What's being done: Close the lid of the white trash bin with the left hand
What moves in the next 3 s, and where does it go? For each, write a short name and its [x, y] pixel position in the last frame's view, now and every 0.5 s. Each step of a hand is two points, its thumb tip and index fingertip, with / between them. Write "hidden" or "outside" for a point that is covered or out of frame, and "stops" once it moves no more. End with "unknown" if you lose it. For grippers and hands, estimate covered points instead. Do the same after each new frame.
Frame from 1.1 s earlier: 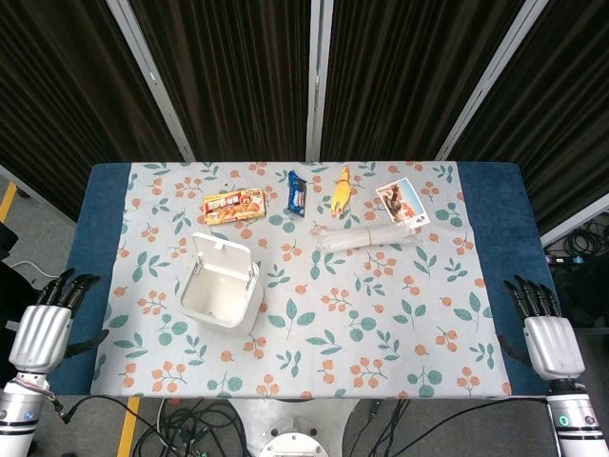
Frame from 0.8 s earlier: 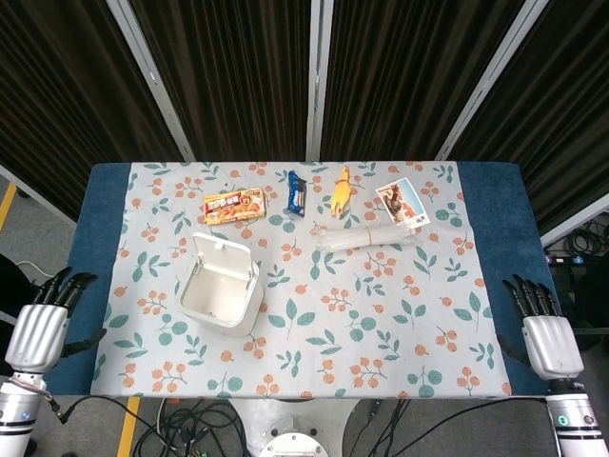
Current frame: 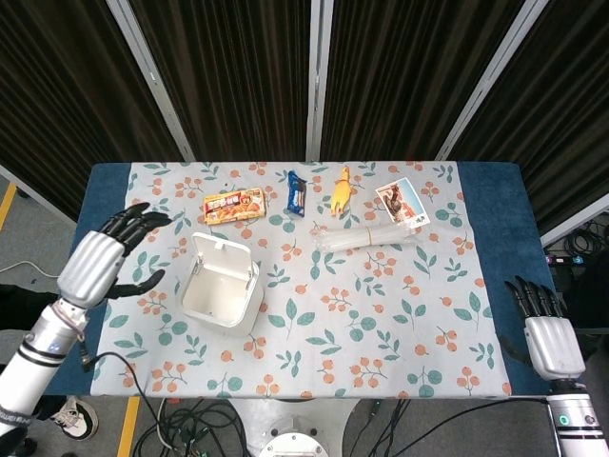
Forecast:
white trash bin lid: [223, 255] [222, 255] [222, 255] [220, 269] [219, 284] stops
blue snack packet: [296, 193] [296, 193] [296, 193] [292, 194] [285, 195] stops
left robot hand: [164, 271]/[171, 221] [204, 279]/[223, 234] [212, 288]/[235, 246] [205, 310]/[226, 267] [196, 332]/[215, 288] [198, 338]/[214, 295] [199, 339]/[215, 296]

